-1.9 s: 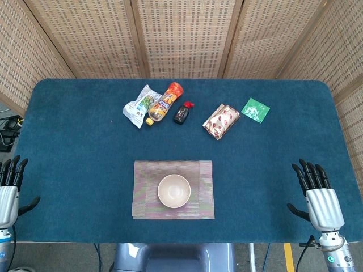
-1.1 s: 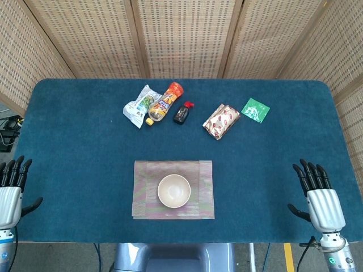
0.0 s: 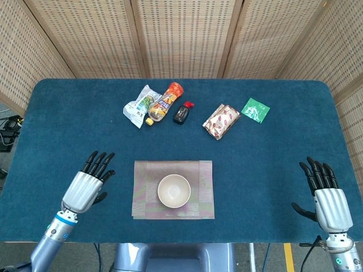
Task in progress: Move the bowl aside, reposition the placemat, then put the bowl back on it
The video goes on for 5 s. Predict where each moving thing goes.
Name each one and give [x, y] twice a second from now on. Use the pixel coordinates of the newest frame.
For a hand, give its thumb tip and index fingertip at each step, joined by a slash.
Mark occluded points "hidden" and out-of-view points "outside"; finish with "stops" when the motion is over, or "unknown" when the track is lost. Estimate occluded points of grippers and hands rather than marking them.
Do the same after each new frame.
cream bowl: [174, 191] [174, 191] [174, 191] [177, 190] [172, 193] [145, 180] [99, 165] [67, 165] [70, 171] [78, 171] [77, 168]
left robot hand: [105, 194]/[113, 172] [137, 199]/[148, 181] [152, 202]/[164, 186] [160, 201]/[171, 187] [160, 197]/[169, 186] [133, 184]/[141, 171] [86, 174]/[93, 159] [55, 176]/[60, 160] [57, 182]/[63, 167] [58, 175]/[62, 152] [61, 172]/[65, 143]
right robot hand: [292, 204]/[301, 163] [297, 201]/[307, 160] [298, 201]/[310, 159] [299, 200]/[311, 158] [299, 200]/[311, 159] [298, 202]/[309, 161] [295, 204]/[304, 162] [293, 205]/[301, 164] stops

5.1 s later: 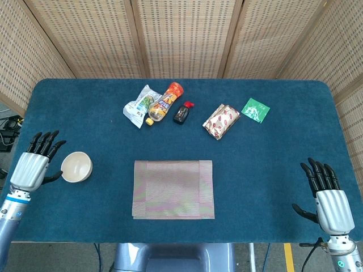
taupe woven placemat: [173, 190] [173, 190] [173, 190] [173, 190] [173, 190] [174, 190] [175, 189] [174, 189] [174, 189] [173, 188] [172, 181]
left robot hand: [61, 172]/[65, 142] [102, 195]/[112, 172] [123, 212]/[133, 197] [127, 217]/[137, 203] [131, 217]/[141, 203] [135, 217]/[143, 204] [135, 215]/[144, 203] [134, 213]/[142, 202] [134, 208]/[142, 196] [133, 170]/[140, 157] [130, 134]/[135, 121]
right robot hand: [293, 205]/[301, 164] [295, 204]/[304, 163] [296, 204]/[307, 162] [296, 203]/[307, 162] [296, 204]/[307, 162] [296, 204]/[307, 163] [296, 204]/[307, 163] [296, 204]/[308, 163] [298, 204]/[309, 163] [302, 199]/[316, 158] [309, 192]/[326, 151]

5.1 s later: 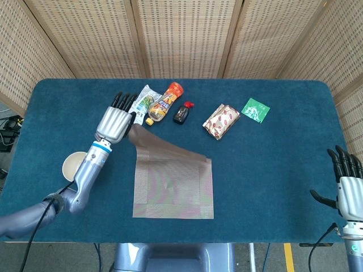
taupe woven placemat: [171, 180] [173, 165] [174, 163] stops
left robot hand: [129, 127]/[134, 114] [125, 128]/[134, 98] [105, 139]/[112, 104] [71, 173]/[72, 138] [55, 189]/[51, 153] [50, 190]/[45, 154] stops
right robot hand: [311, 191]/[328, 150] [308, 191]/[324, 151] [301, 195]/[311, 154] [288, 201]/[293, 161] [263, 216]/[257, 178] [231, 224]/[221, 188] [215, 225]/[204, 189] [209, 222]/[200, 187] [206, 219]/[197, 186] [204, 215]/[194, 187] [201, 211]/[196, 195]

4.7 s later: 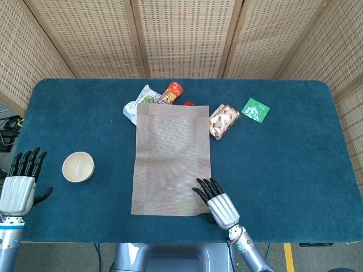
taupe woven placemat: [172, 160] [172, 160] [172, 160] [172, 161] [177, 164] [198, 176] [209, 179] stops
left robot hand: [52, 188]/[46, 152] [51, 188]/[45, 152] [52, 188]/[46, 152] [53, 189]/[47, 153] [53, 188]/[47, 153] [54, 189]/[49, 153] [54, 189]/[49, 154] [53, 188]/[48, 153] [58, 188]/[54, 152] [79, 182]/[83, 147] [112, 177]/[126, 147]
right robot hand: [202, 214]/[193, 189] [200, 209]/[199, 199] [202, 207]/[201, 201] [205, 209]/[204, 203] [217, 207]/[216, 202] [254, 194]/[252, 187] [268, 173]/[266, 167] [261, 167]/[258, 150] [270, 178]/[271, 145] [282, 192]/[289, 154] [286, 196]/[297, 157]

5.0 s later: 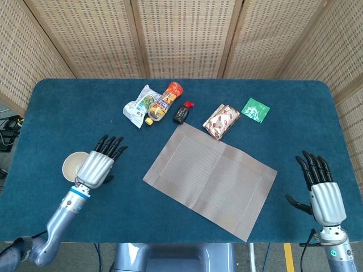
taupe woven placemat: [210, 180] [210, 180] [210, 180] [210, 180] [210, 180] [209, 180] [197, 182] [191, 186] [192, 194] [195, 199] [196, 202]
left robot hand: [112, 177]/[126, 147] [130, 178]/[146, 151] [141, 178]/[155, 158] [149, 177]/[163, 162] [150, 177]/[162, 164] [150, 176]/[159, 165] [135, 175]/[143, 163] [131, 190]/[139, 179] [138, 213]/[148, 203] [142, 225]/[154, 216] [143, 229]/[156, 220]
right robot hand: [286, 196]/[297, 157] [288, 194]/[298, 154] [289, 192]/[302, 152] [290, 192]/[303, 151] [289, 193]/[302, 152] [288, 194]/[301, 153] [285, 198]/[296, 157] [281, 203]/[291, 163] [283, 204]/[293, 164] stops

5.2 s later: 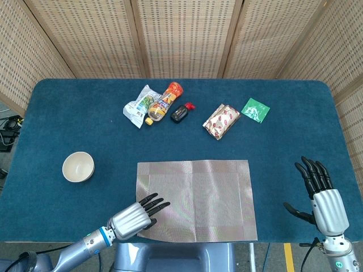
cream bowl: [78, 167] [78, 167] [78, 167] [78, 167] [78, 167] [78, 167] [80, 165] [89, 164] [135, 179] [175, 197] [189, 203]
left robot hand: [143, 229]/[155, 220] [138, 234]/[167, 209] [114, 217]/[136, 185] [72, 203]/[85, 174] [60, 192]/[65, 169] [70, 185]/[73, 169] [75, 182]/[76, 174] [84, 181]/[86, 174] [125, 195]/[132, 183] [162, 210]/[173, 197] [176, 215]/[188, 203]
right robot hand: [285, 203]/[296, 164] [283, 204]/[293, 164] [282, 205]/[291, 165] [278, 207]/[285, 167] [276, 209]/[282, 169] [276, 210]/[282, 170] [277, 210]/[282, 170] [278, 209]/[283, 170] [280, 208]/[287, 168] [282, 207]/[291, 168] [283, 207]/[293, 167]

